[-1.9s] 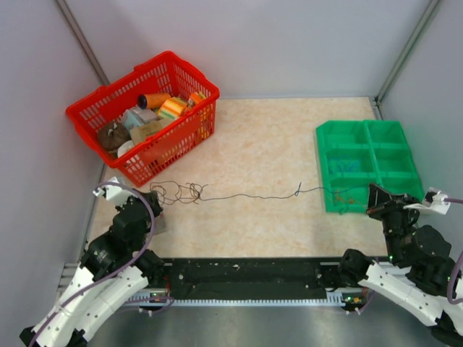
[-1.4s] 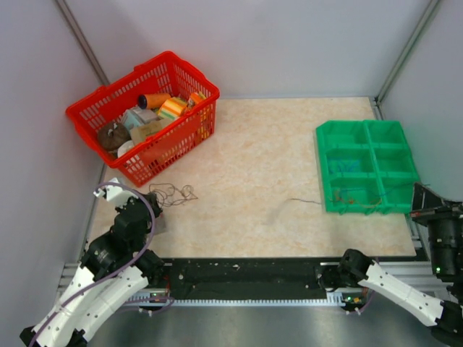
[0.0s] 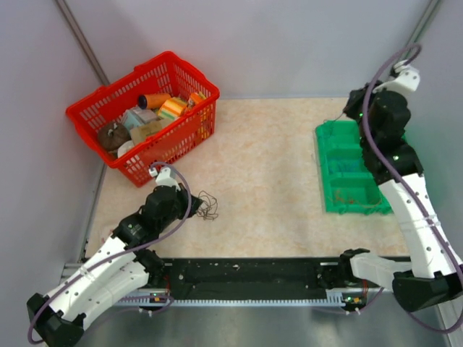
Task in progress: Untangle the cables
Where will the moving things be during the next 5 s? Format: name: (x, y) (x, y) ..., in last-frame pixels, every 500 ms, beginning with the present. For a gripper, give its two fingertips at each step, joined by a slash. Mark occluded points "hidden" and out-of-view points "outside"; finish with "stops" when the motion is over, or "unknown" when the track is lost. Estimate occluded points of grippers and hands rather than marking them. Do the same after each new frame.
thin black cable: (327, 132) (342, 113) (347, 126) (364, 113) (356, 122) (348, 131) (343, 137) stops
thin dark brown cable: (208, 206) (215, 215) (216, 215) (217, 214) (219, 215) (220, 215) (222, 216) (224, 217) (224, 219) stops
thin dark brown cable: (205, 208) (213, 215) (214, 215) (215, 215) (216, 215) (218, 215) (219, 216) (221, 217) (221, 219) stops
robot's left gripper: (200, 200)/(200, 200) (209, 212)/(209, 212) (210, 213)/(210, 213) (212, 208)/(212, 208) (213, 207)/(213, 207) (215, 210)/(215, 210) (216, 211)/(216, 211) (219, 212)/(219, 212) (218, 217)/(218, 217) stops
robot's right gripper: (354, 92)/(354, 92) (375, 71)/(375, 71) (389, 91)/(389, 91) (407, 68)/(407, 68) (381, 105)/(381, 105) (370, 117)/(370, 117) (345, 129)/(360, 138) (337, 137)/(355, 146) (240, 223)/(250, 213) (226, 225)/(231, 222) (229, 220)/(235, 217)

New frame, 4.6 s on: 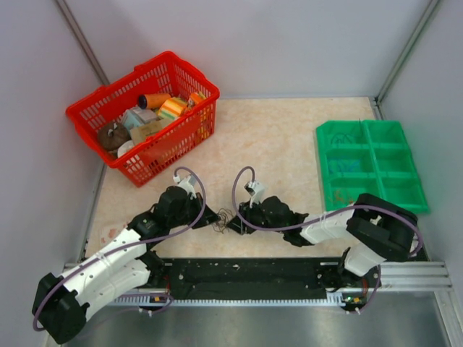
thin dark brown cable: (224, 220) (226, 220) (231, 216) (241, 206) (206, 204) (217, 210) (223, 219) (229, 221) (249, 209) (248, 209) (246, 216)
thin dark brown cable: (221, 220) (222, 220) (225, 220) (221, 220) (199, 203) (209, 209) (215, 220) (222, 222) (243, 212) (242, 212) (239, 216)
robot's left gripper: (219, 218)/(219, 218) (220, 218)/(220, 218) (221, 222)/(223, 221) (219, 220)/(219, 220) (190, 198)/(190, 198) (202, 201)/(202, 201) (215, 217)/(215, 217) (211, 216)/(219, 217) (207, 212)/(219, 212) (216, 206)/(228, 209) (223, 216)/(232, 205)
robot's right gripper: (226, 224)/(231, 221) (228, 219)/(234, 217) (242, 215)/(242, 215) (281, 194)/(281, 194) (367, 171)/(367, 171) (297, 181)/(298, 180) (232, 221)/(240, 211) (230, 204)/(230, 204) (252, 191)/(252, 191) (250, 198)/(250, 198) (248, 201)/(248, 201)

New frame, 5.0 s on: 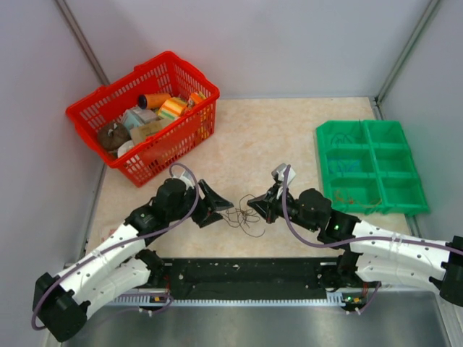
thin dark brown cable: (245, 215) (251, 216) (250, 208) (291, 188) (340, 184) (307, 191) (289, 198) (289, 199) (308, 168) (397, 188) hidden
thin dark brown cable: (238, 216) (245, 219) (232, 212) (178, 193) (112, 189) (173, 190) (207, 205) (212, 220) (213, 223) (214, 219) (221, 217)
robot's left gripper: (222, 216)/(232, 205) (236, 220)/(238, 217) (218, 208)/(218, 208) (150, 186)/(150, 186) (106, 187)/(106, 187) (166, 177)/(166, 177) (207, 215)/(207, 215) (211, 217)/(211, 217) (212, 217)/(212, 217) (213, 210)/(213, 210) (218, 208)/(218, 208)
robot's right gripper: (248, 201)/(248, 201) (248, 201)/(248, 201) (269, 189)/(269, 189) (333, 182)/(333, 182) (343, 183)/(343, 183) (310, 185)/(310, 185) (303, 187)/(303, 187) (299, 188)/(299, 188) (313, 166)/(313, 166) (422, 152)/(422, 152) (408, 182)/(408, 182)

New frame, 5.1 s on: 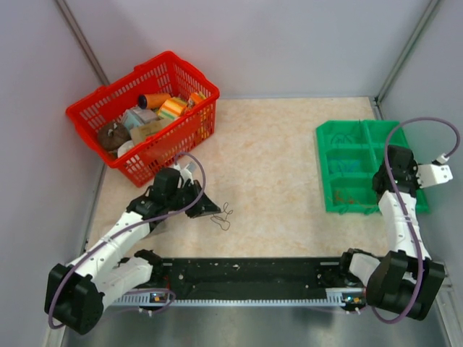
thin dark brown cable: (223, 217) (225, 221) (230, 225) (242, 230) (241, 233) (240, 234) hidden (232, 221) hidden hidden hidden
robot's left gripper: (220, 210)/(220, 210) (224, 211)/(224, 211) (221, 221)/(227, 218) (186, 207)/(196, 202) (171, 208)/(181, 203) (176, 210)/(185, 204) (178, 210)/(187, 204) (180, 209)/(190, 204) (183, 210)/(192, 205) stops
robot's right gripper: (406, 181)/(407, 184) (349, 146)/(364, 158) (246, 211)/(258, 204) (229, 222)/(248, 212) (224, 233)/(246, 221) (234, 231)/(244, 225) (233, 230)/(233, 230) (241, 219)/(241, 219) (323, 169)/(323, 169) (401, 188)/(401, 188) (408, 179)/(411, 191)

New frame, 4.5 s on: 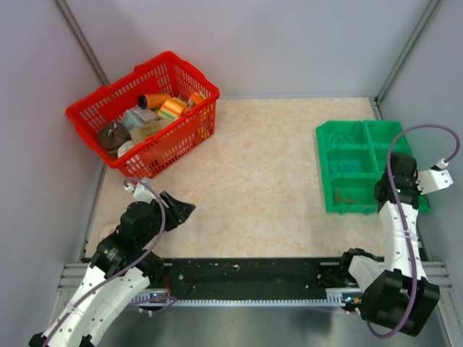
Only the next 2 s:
robot's left gripper: (185, 210)/(193, 205) (185, 211)/(194, 206) (186, 210)/(194, 206) (194, 211)/(203, 206) (161, 178)/(173, 183)
robot's right gripper: (401, 188)/(401, 188) (408, 179)/(412, 192) (391, 165)/(401, 184) (281, 170)/(300, 169) (357, 156)/(383, 150)

